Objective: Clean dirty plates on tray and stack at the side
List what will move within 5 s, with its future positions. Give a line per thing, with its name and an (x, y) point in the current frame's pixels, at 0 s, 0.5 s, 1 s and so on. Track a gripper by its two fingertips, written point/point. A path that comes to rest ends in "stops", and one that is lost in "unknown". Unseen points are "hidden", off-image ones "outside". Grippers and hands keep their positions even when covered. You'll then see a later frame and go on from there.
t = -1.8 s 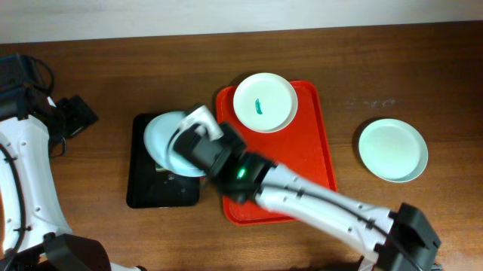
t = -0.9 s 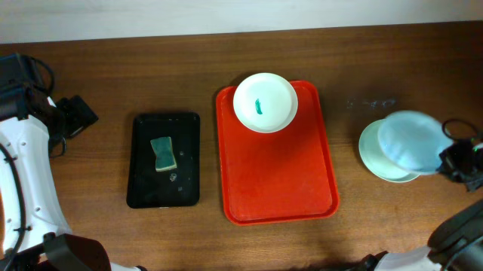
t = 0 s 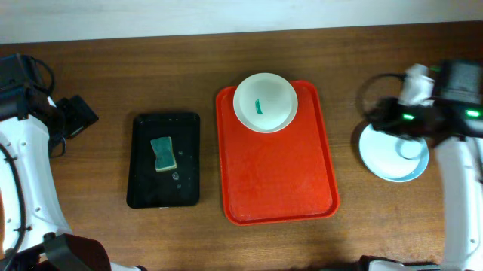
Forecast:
white plate: (265, 102) (263, 101) (255, 117) (257, 131) (260, 146) (260, 151) stops
green and yellow sponge: (164, 154) (164, 154) (164, 154) (164, 154) (164, 154) (164, 154) (165, 155) (165, 156) (165, 156) (164, 142) (176, 133)
robot's left gripper: (52, 147)/(88, 120) (52, 147)/(88, 120) (52, 147)/(88, 120) (52, 147)/(88, 120) (52, 147)/(88, 120) (88, 141)/(117, 118) (158, 152)/(167, 149) (155, 160)/(172, 155) (163, 156)/(163, 156) (163, 136)/(163, 136) (177, 128)/(177, 128)
robot's right gripper: (359, 114)/(376, 119) (297, 108)/(307, 108) (289, 109)/(298, 109) (297, 136)/(298, 136) (285, 164)/(295, 166) (299, 131)/(318, 130) (300, 136)/(321, 134) (306, 137)/(328, 138) (322, 140)/(343, 143) (306, 141)/(325, 142) (301, 145)/(318, 147)

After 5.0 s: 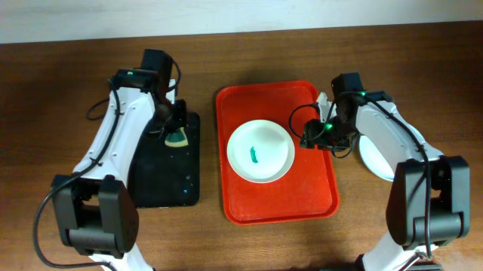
white plate: (260, 151) (260, 151) (260, 151) (260, 149) (262, 149) (261, 148) (260, 148) (260, 148) (260, 150) (251, 148) (197, 131)
green and yellow sponge: (176, 133) (237, 124) (262, 149) (252, 146) (260, 150) (251, 147) (218, 130) (181, 122) (175, 140) (171, 155) (171, 155)
robot's left gripper: (177, 128)/(177, 128) (236, 121)/(236, 121) (266, 147)/(266, 147) (239, 146)/(239, 146) (271, 151)/(271, 151) (243, 145)/(243, 145) (236, 124)/(236, 124) (166, 118)/(166, 118) (167, 155)/(175, 153) (89, 143)/(126, 120) (49, 156)/(83, 124)
robot's right gripper: (301, 145)/(318, 147) (290, 151)/(294, 150) (293, 149)/(293, 149) (293, 150)/(293, 150) (295, 151)/(295, 151) (294, 151)/(294, 151) (293, 151)/(293, 151) (293, 150)/(293, 150) (292, 148)/(295, 149) (282, 136)/(282, 136) (221, 114)/(221, 114)

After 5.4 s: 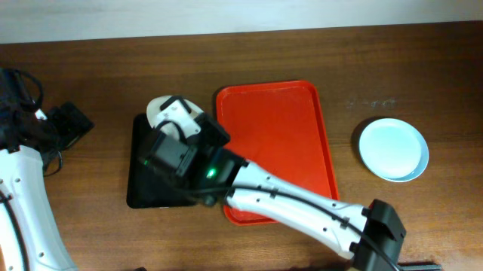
white plate: (178, 126) (174, 137) (174, 135) (179, 133) (247, 110) (358, 101) (384, 130) (394, 148) stops
robot's right gripper: (204, 117)/(204, 116) (193, 128)/(193, 128) (193, 127)/(193, 127) (192, 126)/(192, 126) (216, 124)/(216, 124) (400, 113)/(400, 113) (419, 170)/(420, 170) (390, 137)/(403, 148) (285, 129)/(318, 126) (297, 129)/(333, 125) (355, 149)/(401, 145)

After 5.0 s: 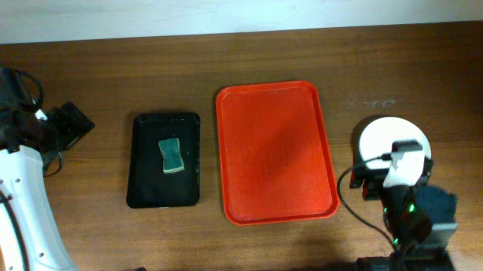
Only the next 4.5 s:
robot's left gripper: (50, 156)/(84, 124) (50, 156)/(84, 124) (50, 156)/(84, 124) (51, 147)/(87, 116) (89, 144)/(132, 131) (98, 173)/(139, 163) (110, 179)/(148, 169) stops
robot's right gripper: (355, 149)/(401, 145) (344, 160)/(385, 156) (342, 163)/(382, 159) stops

